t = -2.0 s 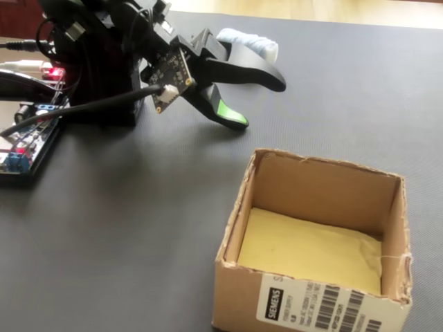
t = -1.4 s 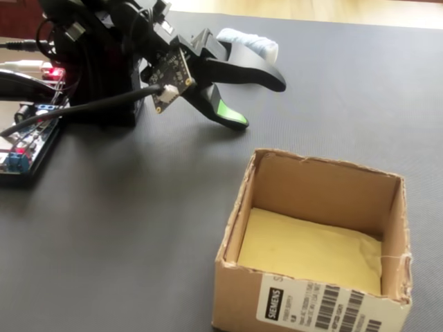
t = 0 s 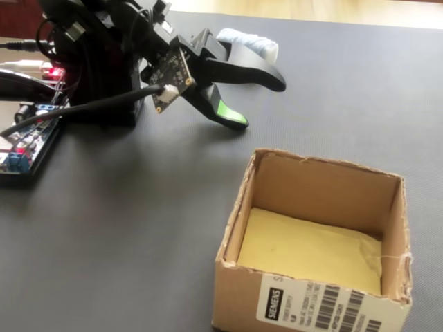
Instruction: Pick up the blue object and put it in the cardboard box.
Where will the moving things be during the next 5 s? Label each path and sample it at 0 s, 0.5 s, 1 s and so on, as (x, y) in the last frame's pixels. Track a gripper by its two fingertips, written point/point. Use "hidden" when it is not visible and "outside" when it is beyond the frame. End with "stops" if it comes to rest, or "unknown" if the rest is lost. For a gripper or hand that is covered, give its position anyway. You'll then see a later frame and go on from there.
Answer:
light blue yarn spool: (248, 50) (248, 50) (248, 50) (248, 50) (248, 50) (248, 50) (248, 50) (248, 53) (258, 53) (280, 47) (307, 33)
black robot gripper: (246, 125)/(282, 88) (246, 125)/(282, 88) (247, 121)/(282, 81) (240, 100)/(271, 56) (226, 84)/(251, 35) (219, 75)/(242, 26) (224, 55)/(251, 15) (224, 70)/(254, 38) (238, 67)/(265, 39) (263, 60)/(290, 31) (296, 49)/(325, 14)

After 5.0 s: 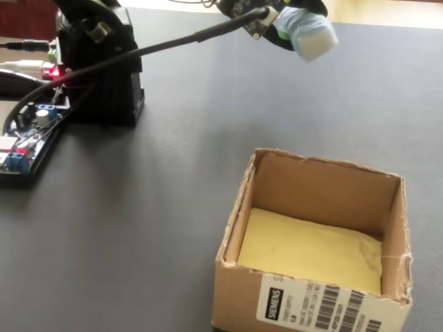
light blue yarn spool: (307, 33) (316, 53) (321, 82) (325, 137) (315, 213) (309, 258) stops
black robot gripper: (296, 49)/(325, 14) (300, 70)/(339, 37) (303, 104)/(347, 72) (320, 126)/(362, 94) (336, 113)/(377, 74) (334, 95)/(374, 51) (305, 69)/(344, 25) (253, 110)/(293, 76) (245, 118)/(282, 82) stops

